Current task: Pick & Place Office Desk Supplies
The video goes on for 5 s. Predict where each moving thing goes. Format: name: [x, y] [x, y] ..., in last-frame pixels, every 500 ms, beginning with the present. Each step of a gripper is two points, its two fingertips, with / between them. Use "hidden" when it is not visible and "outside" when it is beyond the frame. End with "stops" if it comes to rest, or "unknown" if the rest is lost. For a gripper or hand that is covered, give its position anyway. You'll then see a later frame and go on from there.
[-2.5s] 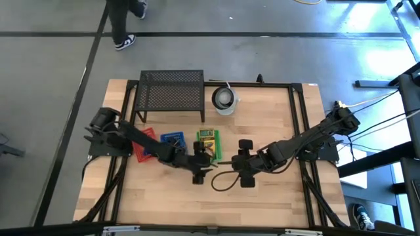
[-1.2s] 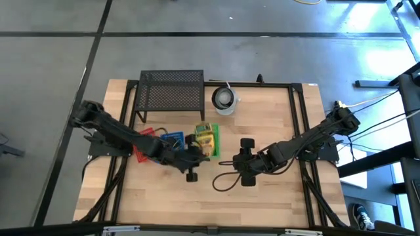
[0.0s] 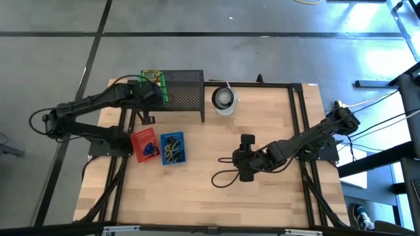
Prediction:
green basket with crayon boxes: [154, 87] [148, 87] [145, 86] stops
robot's left gripper: [155, 104]/[155, 104] [149, 101]/[149, 102] [146, 97]/[146, 99] [147, 97]/[148, 103] [149, 90]/[152, 96] [180, 116]/[181, 122] [179, 164]/[178, 170] [175, 160]/[174, 166] [178, 162]/[177, 167] [175, 164]/[174, 168] [176, 168]/[176, 168]

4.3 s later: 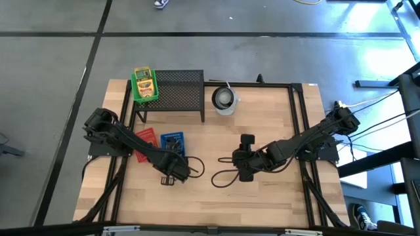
blue basket with cables: [173, 148] [177, 151] [185, 155] [190, 143] [185, 113] [178, 91] [171, 88] [168, 85] stops
robot's left gripper: [174, 161]/[173, 166] [174, 166]/[174, 166] [182, 172]/[182, 172] [185, 164]/[185, 164] [182, 128]/[182, 128] [175, 105]/[175, 105] [170, 104]/[170, 104] [168, 99]/[168, 101] [167, 93]/[168, 98] [168, 94]/[168, 99] [172, 120]/[174, 125]

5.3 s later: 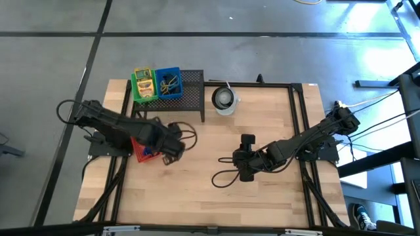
red basket with scissors: [146, 145] [147, 147] [148, 149] [156, 152] [176, 149] [195, 122] [200, 94] [195, 86] [193, 87] stops
robot's left gripper: [168, 137]/[170, 142] [152, 160]/[154, 164] [153, 160]/[155, 164] [159, 166]/[159, 166] [176, 167]/[176, 167] [197, 145]/[197, 145] [202, 106]/[202, 106] [199, 104]/[199, 104] [196, 102]/[196, 103] [195, 101]/[196, 104] [195, 99]/[196, 105]

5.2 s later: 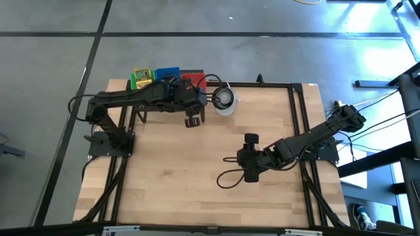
robot's left gripper: [197, 99]/[198, 105] [199, 110]/[201, 115] [178, 116]/[180, 122] [163, 125]/[164, 130] [164, 132]/[164, 137] [167, 132]/[167, 137] [169, 130]/[170, 135] [168, 123]/[169, 127] stops
robot's right gripper: [238, 161]/[238, 152] [238, 164]/[238, 154] [246, 160]/[246, 150] [261, 151]/[260, 142] [266, 149]/[265, 140] [267, 149]/[265, 140] [267, 147]/[266, 138] [266, 140]/[267, 132] [266, 141]/[267, 132] [262, 141]/[264, 133] [262, 142]/[263, 133]

